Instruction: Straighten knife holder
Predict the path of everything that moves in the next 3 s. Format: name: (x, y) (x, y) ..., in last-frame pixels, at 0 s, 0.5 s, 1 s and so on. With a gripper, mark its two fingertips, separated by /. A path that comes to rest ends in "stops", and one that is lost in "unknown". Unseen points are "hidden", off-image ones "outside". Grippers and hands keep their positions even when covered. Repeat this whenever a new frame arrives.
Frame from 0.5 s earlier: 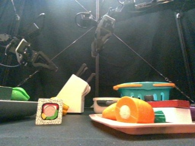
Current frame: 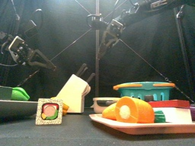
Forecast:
robot's left gripper: (55, 66)/(54, 64) (61, 71)/(59, 69) (69, 78)/(69, 77) (68, 82)/(70, 82) (69, 82)/(72, 81) (69, 82)/(71, 82) (68, 82)/(70, 82)
robot's right gripper: (100, 52)/(99, 58) (99, 62)/(101, 65) (99, 75)/(100, 75) (95, 76)/(96, 76) (93, 74)/(94, 74) (90, 70)/(91, 71) (91, 67)/(92, 67)

